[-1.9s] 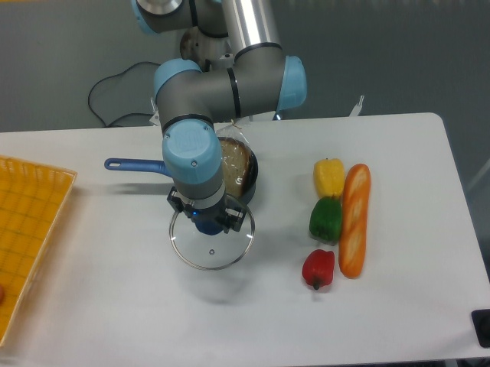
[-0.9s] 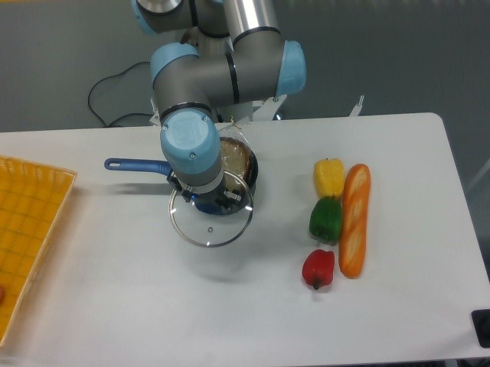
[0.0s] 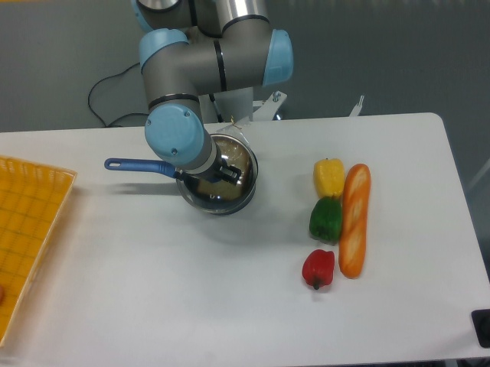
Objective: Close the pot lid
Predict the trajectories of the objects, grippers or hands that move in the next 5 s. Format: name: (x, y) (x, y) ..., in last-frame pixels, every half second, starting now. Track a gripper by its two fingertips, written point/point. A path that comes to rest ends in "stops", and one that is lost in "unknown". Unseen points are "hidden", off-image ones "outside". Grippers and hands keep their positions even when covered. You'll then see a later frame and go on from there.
glass lid with blue knob: (217, 173) (222, 163) (225, 159) (223, 158) (221, 155) (220, 155) stops
gripper: (224, 170)/(206, 161) (229, 161)/(212, 152) (231, 158)/(214, 149) (229, 157)/(212, 148) (227, 156)/(211, 147) (226, 152)/(210, 142) (224, 158)/(209, 149) stops

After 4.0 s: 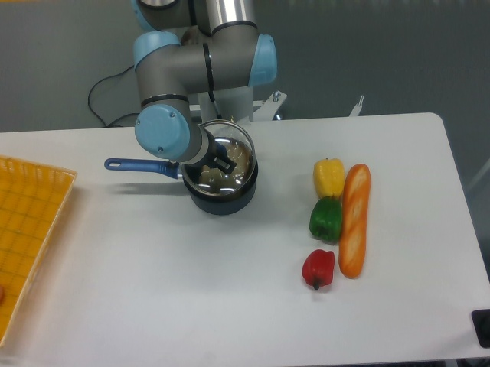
gripper: (224, 157)/(209, 147) (224, 157)/(209, 147) (224, 157)/(209, 147) (224, 157)/(208, 147) (226, 158)/(205, 145) (229, 158)/(206, 143) (230, 159)/(205, 143) (231, 160)/(203, 141) (233, 161)/(201, 141) (240, 162)/(204, 143) (261, 169)/(221, 151)

